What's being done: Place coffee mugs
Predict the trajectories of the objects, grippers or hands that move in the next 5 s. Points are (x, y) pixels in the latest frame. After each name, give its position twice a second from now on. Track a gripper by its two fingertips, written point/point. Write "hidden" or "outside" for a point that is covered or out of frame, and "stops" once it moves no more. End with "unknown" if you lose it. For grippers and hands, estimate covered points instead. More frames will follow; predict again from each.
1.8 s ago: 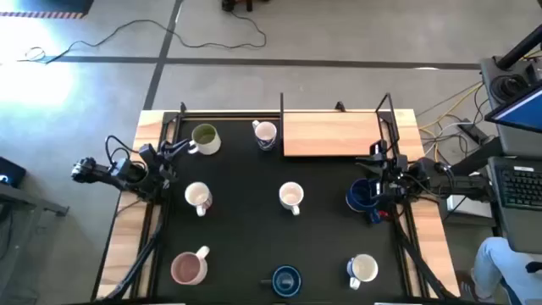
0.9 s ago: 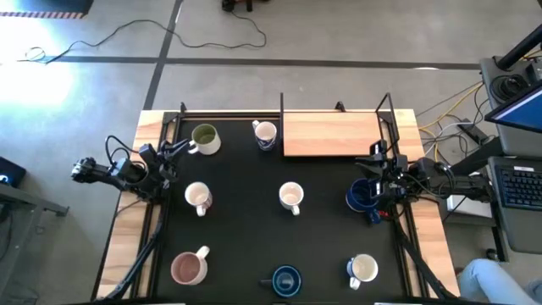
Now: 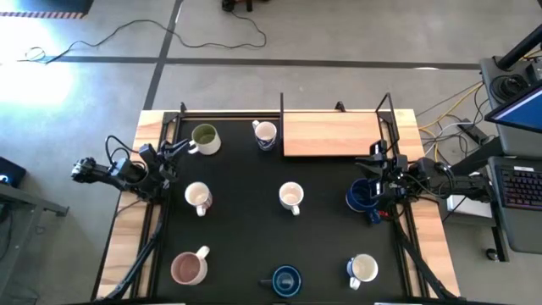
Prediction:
left gripper: (188, 140)/(191, 143) (188, 140)/(191, 143) (188, 140)/(191, 143) (188, 140)/(191, 143) (188, 140)/(191, 143) (188, 140)/(191, 143) (188, 140)/(191, 143) (193, 143)/(196, 147) (204, 147)/(206, 153) (218, 156)/(220, 164) (241, 179)/(240, 188)

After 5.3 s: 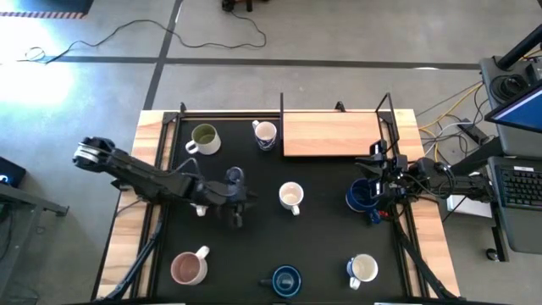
white mug with pale blue body: (290, 197) (290, 197) (290, 197) (290, 197) (290, 195) (295, 194) (299, 180) (303, 161) (302, 150) (301, 140) (302, 137)
left gripper: (256, 195)/(254, 205) (269, 205)/(266, 216) (282, 205)/(277, 217) (286, 197)/(281, 213) (287, 196)/(282, 209) (290, 197)/(288, 204) (294, 182)/(292, 189) (297, 163)/(296, 169) (296, 152)/(295, 159) (295, 143)/(294, 150) (296, 138)/(296, 145)

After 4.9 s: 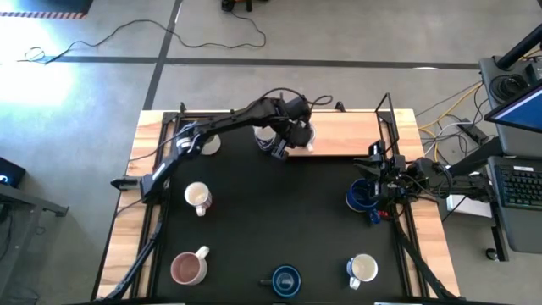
left gripper: (296, 138)/(296, 145) (294, 139)/(294, 146) (295, 130)/(295, 137) (294, 132)/(294, 138) (295, 132)/(293, 140) (297, 131)/(293, 142) (297, 127)/(293, 139) (285, 127)/(281, 141) (263, 134)/(260, 147) (249, 144)/(248, 155) (254, 153)/(254, 162)

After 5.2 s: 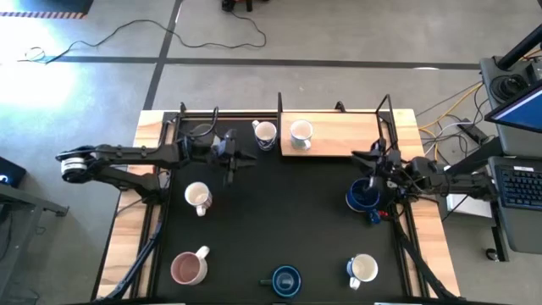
right gripper: (352, 152)/(351, 158) (356, 128)/(352, 132) (338, 124)/(334, 127) (333, 127)/(326, 133) (325, 131)/(316, 138) (321, 132)/(313, 141) (316, 133)/(307, 140) (312, 133)/(304, 139) (310, 133)/(304, 137) (314, 130)/(309, 133) (323, 122)/(318, 125)

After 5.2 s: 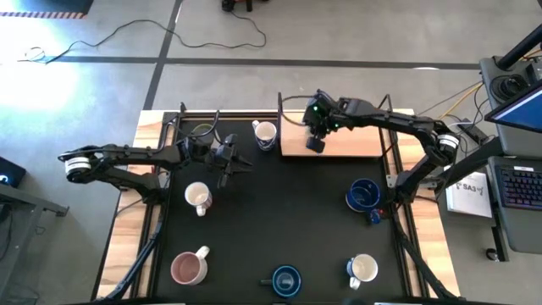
white mug with pale blue body: hidden (340, 119) (358, 118) (361, 119) (362, 119) stops
right gripper: (327, 119)/(322, 122) (347, 114)/(342, 118) (363, 111)/(358, 114) (366, 112)/(361, 116) (368, 114)/(362, 117) (369, 115)/(364, 118) (370, 115)/(365, 119) (372, 115)/(365, 119) stops

